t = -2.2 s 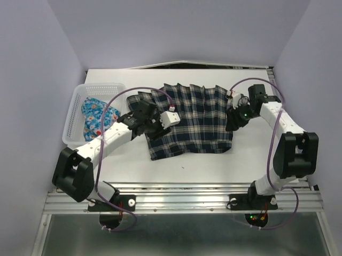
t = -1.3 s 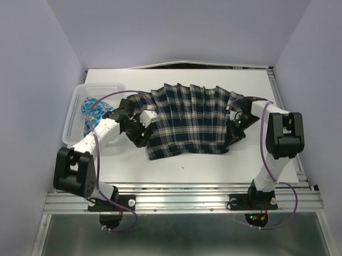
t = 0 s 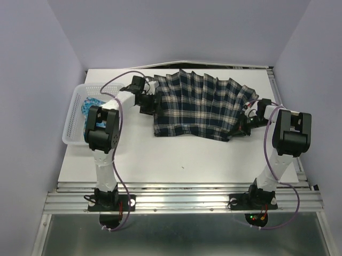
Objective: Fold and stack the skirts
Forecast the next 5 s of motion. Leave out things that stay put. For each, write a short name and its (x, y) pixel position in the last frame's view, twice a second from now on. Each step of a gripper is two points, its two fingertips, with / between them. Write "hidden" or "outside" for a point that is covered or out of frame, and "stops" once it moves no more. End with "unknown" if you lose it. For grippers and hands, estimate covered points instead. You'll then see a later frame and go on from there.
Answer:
dark plaid pleated skirt: (199, 106) (199, 106) (198, 106) (197, 100) (201, 70) (204, 41) (196, 96) (196, 107) (196, 109) (193, 112) (191, 114)
robot's left gripper: (154, 114)/(164, 115) (147, 130)/(156, 129) (157, 130)/(160, 129) (153, 104)/(153, 104) (163, 66)/(163, 66) (157, 34)/(157, 34) (159, 127)/(159, 127) (146, 117)/(156, 122) (159, 115)/(166, 117) (161, 111)/(168, 113) (153, 92)/(164, 96)
robot's right gripper: (228, 135)/(228, 135) (227, 136)/(227, 136) (227, 137)/(227, 137) (237, 111)/(237, 111) (238, 74)/(238, 74) (253, 32)/(253, 32) (231, 116)/(231, 116) (241, 120)/(253, 123) (232, 112)/(238, 112) (231, 129)/(237, 127) (211, 129)/(217, 124)

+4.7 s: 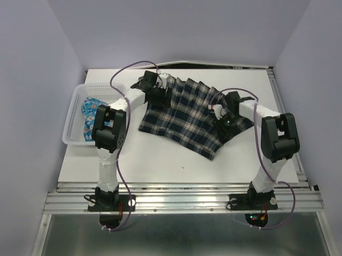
robot's left gripper: (160, 103)/(170, 106) (159, 99)/(170, 107) (201, 144)/(204, 157) (189, 142)/(194, 154) (164, 102)/(173, 111) (162, 110)/(171, 116) (179, 118)/(186, 126) (160, 112)/(169, 128) (160, 139)/(166, 153) (160, 135)/(165, 151) (170, 152)/(171, 164)
robot's right gripper: (221, 141)/(225, 137) (221, 111)/(228, 106) (244, 134)/(250, 133) (244, 156)/(247, 153) (233, 113)/(237, 110) (216, 120)/(219, 118) (226, 144)/(228, 140) (229, 149)/(232, 137) (229, 177)/(230, 165) (232, 167)/(232, 167) (220, 161)/(220, 161)

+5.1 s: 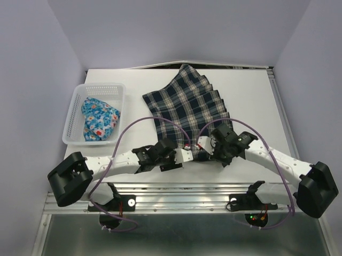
dark plaid pleated skirt: (190, 114) (190, 113) (188, 111) (188, 111) (188, 111) (189, 113) (195, 127) (196, 133) (192, 133) (190, 131) (189, 130)
robot's left gripper: (169, 152)/(172, 163) (165, 153)/(167, 161) (166, 153)/(166, 153) (164, 150)/(166, 159) (167, 157)/(167, 158) (166, 150)/(166, 150) (166, 160)/(166, 160) (157, 149)/(157, 149) (150, 140)/(150, 140) (149, 135)/(149, 135) (148, 131)/(148, 131)
robot's right gripper: (220, 161)/(220, 161) (220, 158)/(220, 158) (220, 149)/(220, 149) (220, 147)/(220, 147) (219, 140)/(219, 140) (229, 134)/(229, 134) (243, 118)/(243, 118) (222, 99)/(222, 99) (208, 93)/(208, 93) (202, 95)/(202, 95) (200, 98)/(200, 98)

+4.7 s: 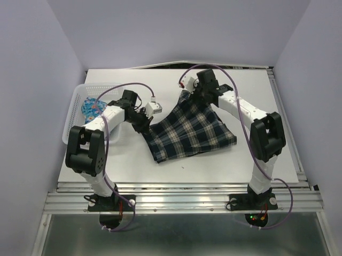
dark plaid pleated skirt: (190, 131) (189, 129) (188, 129) (188, 129) (188, 129) (188, 129) (188, 129) (188, 129) (188, 129) (194, 123) (197, 120)
robot's left gripper: (149, 132)/(149, 132) (149, 129)/(149, 129) (149, 129)/(149, 129) (149, 113)/(152, 116) (167, 128)/(169, 130) (165, 115)/(169, 117) (148, 105)/(151, 107) (152, 125)/(153, 125) (158, 132)/(159, 132) (179, 143)/(180, 144) (154, 108)/(162, 110)
robot's right gripper: (201, 96)/(201, 96) (196, 102)/(203, 91) (194, 91)/(206, 78) (207, 136)/(213, 129) (200, 123)/(208, 116) (196, 101)/(203, 92) (211, 118)/(218, 111) (230, 146)/(237, 144) (228, 148)/(233, 145) (219, 105)/(226, 101) (217, 88)/(228, 79)

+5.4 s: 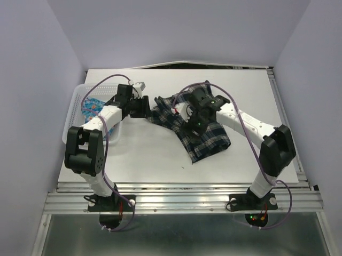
robot's left gripper: (144, 114)/(152, 115) (144, 112)/(151, 112) (145, 122)/(153, 122) (151, 125)/(155, 125) (153, 120)/(153, 120) (150, 108)/(152, 109) (143, 96)/(150, 102) (164, 101)/(164, 111) (168, 107)/(165, 116) (171, 108)/(168, 117) (170, 114)/(170, 114)
robot's right gripper: (193, 141)/(199, 130) (201, 152)/(204, 146) (211, 154)/(214, 149) (212, 154)/(215, 149) (214, 153)/(216, 149) (214, 153)/(216, 149) (216, 154)/(218, 149) (206, 148)/(211, 139) (206, 154)/(211, 148) (208, 151)/(208, 150) (208, 150)/(208, 150)

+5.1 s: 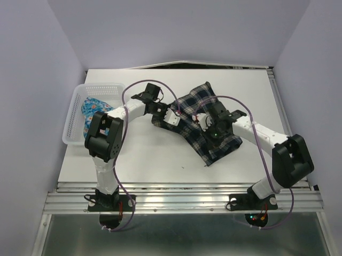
robot's left gripper: (170, 114)/(170, 114) (168, 105)/(168, 105) (164, 119)/(162, 126) (154, 108)/(159, 119) (147, 114)/(157, 116) (151, 125)/(161, 120) (158, 129)/(169, 123) (169, 106)/(169, 106) (165, 108)/(165, 108) (146, 93)/(160, 95) (180, 121)/(185, 138)
robot's right gripper: (209, 149)/(209, 149) (207, 145)/(207, 145) (204, 156)/(207, 152) (208, 126)/(216, 118) (195, 148)/(203, 138) (195, 160)/(204, 149) (199, 152)/(200, 151) (199, 147)/(200, 146) (189, 151)/(190, 149) (196, 119)/(206, 110) (207, 140)/(210, 138)

